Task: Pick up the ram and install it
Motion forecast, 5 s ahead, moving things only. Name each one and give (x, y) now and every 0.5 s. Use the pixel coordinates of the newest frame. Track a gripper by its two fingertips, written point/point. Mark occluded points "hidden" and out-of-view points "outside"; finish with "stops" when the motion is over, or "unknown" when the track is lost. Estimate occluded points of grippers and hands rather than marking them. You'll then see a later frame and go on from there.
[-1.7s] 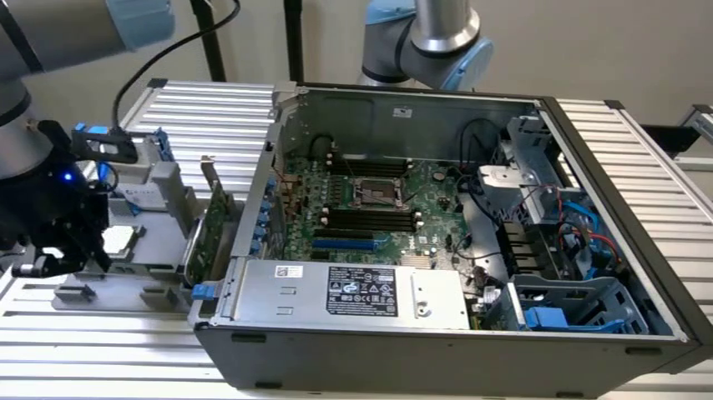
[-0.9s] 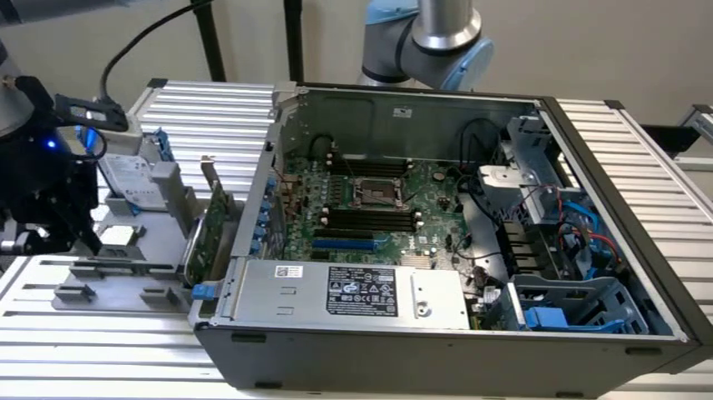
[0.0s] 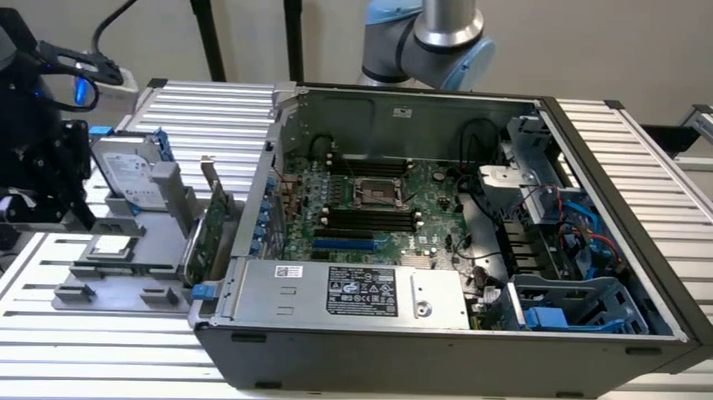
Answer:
green RAM stick: (76, 224) (77, 209) (80, 195) (93, 184) (105, 174) (117, 163) (135, 158) (153, 152) (169, 147) (192, 144) (215, 142)
gripper: (83, 223)/(83, 223) (86, 208)/(86, 208) (92, 192)/(92, 192) (100, 174)/(100, 174) (113, 165)/(113, 165) (131, 160)/(131, 160) (148, 155)/(148, 155) (165, 149)/(165, 149) (181, 144)/(181, 144) (203, 142)/(203, 142) (226, 140)/(226, 140)

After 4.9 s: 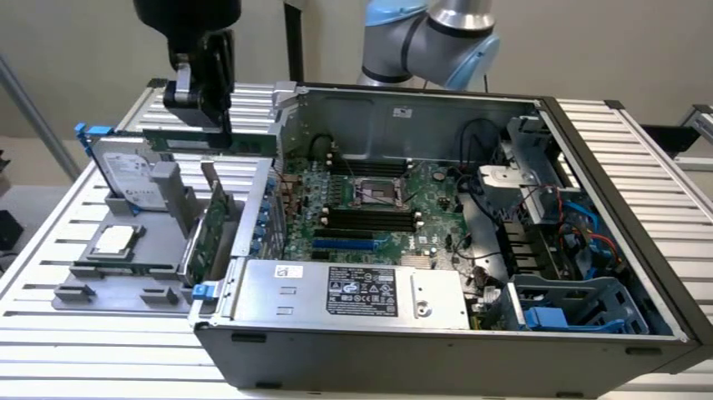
green RAM stick: (211, 142) (233, 141) (256, 140) (279, 140) (301, 139) (321, 139) (341, 140) (359, 140) (371, 141) (378, 144) (383, 148)
gripper: (222, 141)/(222, 141) (245, 139)/(245, 139) (267, 138)/(267, 138) (290, 137)/(290, 137) (311, 137)/(311, 137) (333, 139)/(333, 139) (351, 139)/(351, 139) (366, 139)/(366, 139) (378, 139)/(378, 139) (388, 143)/(388, 143) (390, 147)/(390, 147)

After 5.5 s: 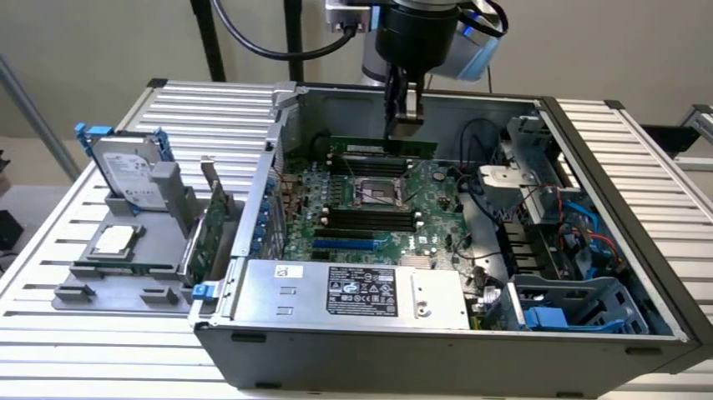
green RAM stick: (383, 148) (383, 148) (383, 148) (383, 148) (382, 152) (381, 156) (379, 160) (378, 164) (377, 169) (377, 174) (377, 179)
gripper: (390, 147)/(390, 147) (390, 147)/(390, 147) (390, 147)/(390, 147) (390, 147)/(390, 147) (390, 147)/(390, 147) (389, 152)/(389, 152) (387, 157)/(387, 157) (385, 163)/(385, 163) (384, 168)/(384, 168) (383, 173)/(383, 173) (383, 178)/(383, 178)

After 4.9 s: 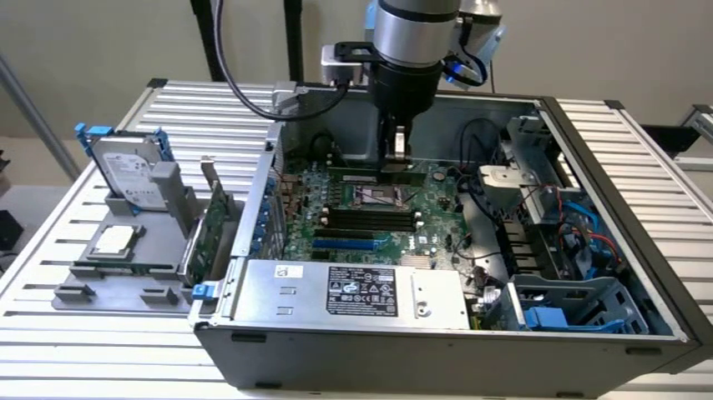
green RAM stick: (377, 178) (377, 183) (377, 188) (377, 194) (376, 200) (375, 204) (375, 207) (374, 209) (374, 212) stops
gripper: (383, 177)/(383, 177) (382, 182)/(382, 182) (382, 188)/(382, 188) (382, 193)/(382, 193) (382, 199)/(382, 199) (381, 204)/(381, 204) (380, 208)/(380, 208) (380, 212)/(380, 212) stops

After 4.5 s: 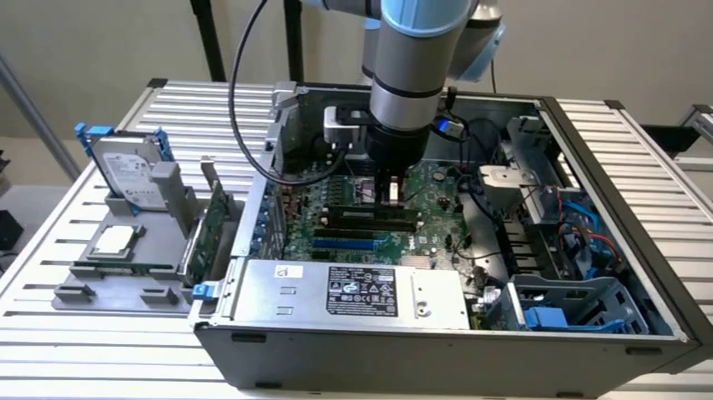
gripper: (379, 213)/(379, 213) (379, 214)/(379, 214) (379, 215)/(379, 215) (378, 216)/(378, 216) (378, 217)/(378, 217) (378, 218)/(378, 218) (377, 193)/(381, 236) (377, 188)/(382, 231) (377, 181)/(381, 224) (376, 206)/(376, 206) (376, 206)/(376, 206)

